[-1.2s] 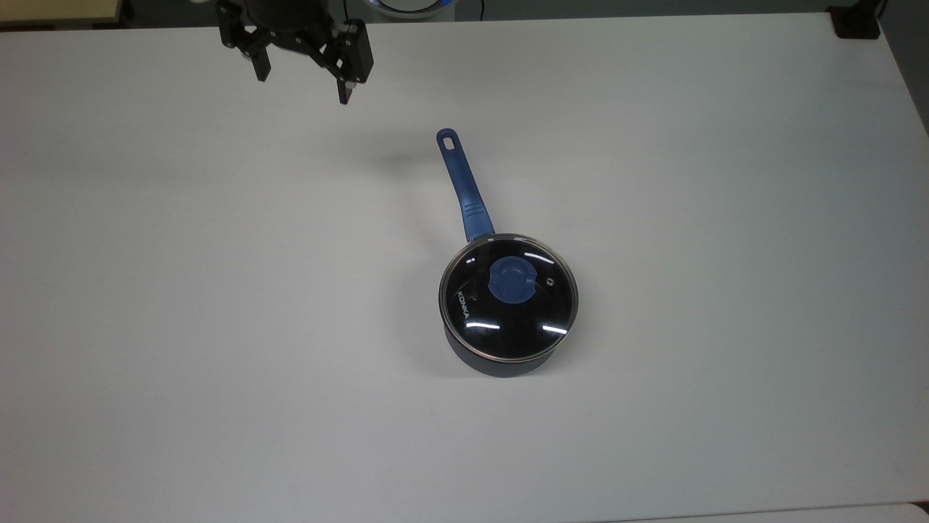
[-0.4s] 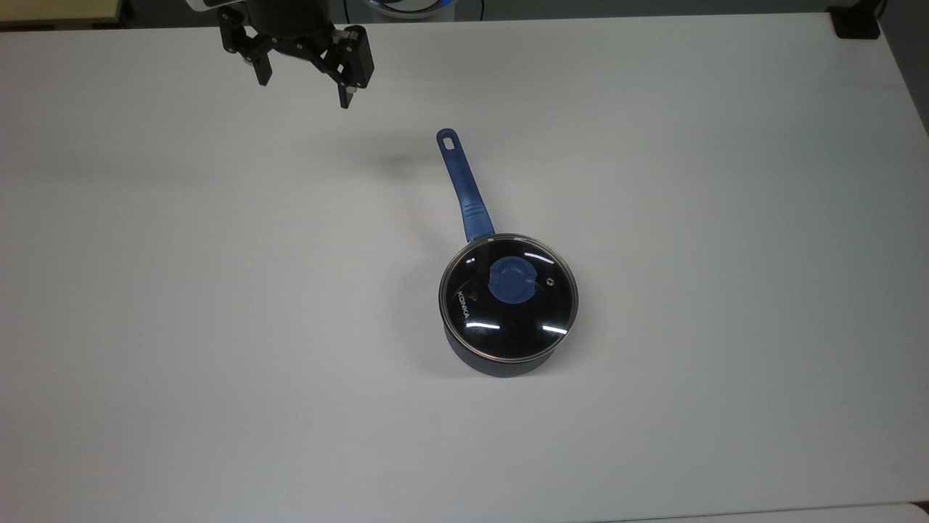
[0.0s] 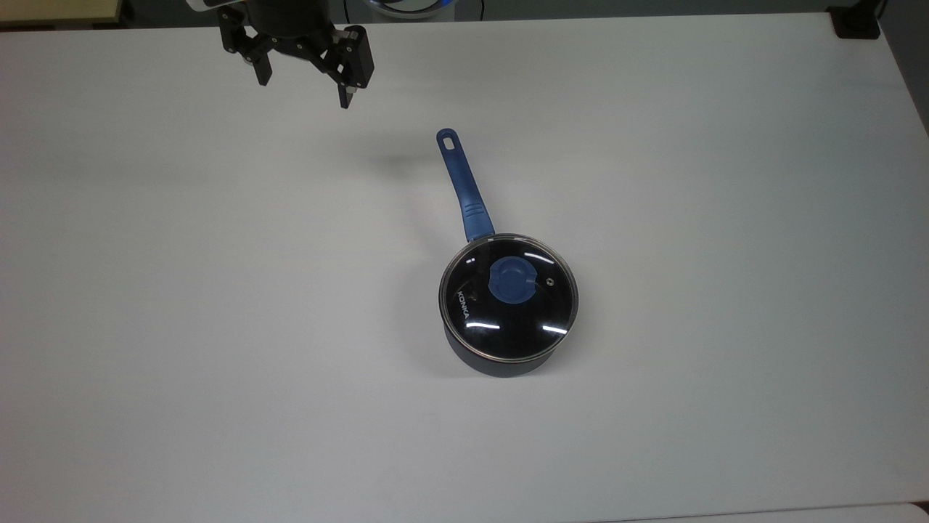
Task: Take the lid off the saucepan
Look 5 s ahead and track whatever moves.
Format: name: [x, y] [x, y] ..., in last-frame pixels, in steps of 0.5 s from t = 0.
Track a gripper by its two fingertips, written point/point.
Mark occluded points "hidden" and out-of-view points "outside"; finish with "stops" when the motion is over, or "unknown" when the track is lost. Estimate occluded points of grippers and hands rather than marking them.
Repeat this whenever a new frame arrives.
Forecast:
glass lid with blue knob: [508, 296] [508, 296] [508, 296] [508, 296] [512, 298] [515, 299] [513, 253] [543, 172] [563, 151] [560, 169] [560, 174]
gripper: [270, 79]/[343, 101] [270, 82]/[344, 103] [359, 215]/[434, 229] [469, 258]/[542, 266] [489, 280]/[554, 286] [496, 286]/[541, 289] [490, 249]/[540, 250] [531, 145]/[575, 140] [551, 141]/[588, 136] [550, 159]/[586, 158] [541, 164]/[584, 165]

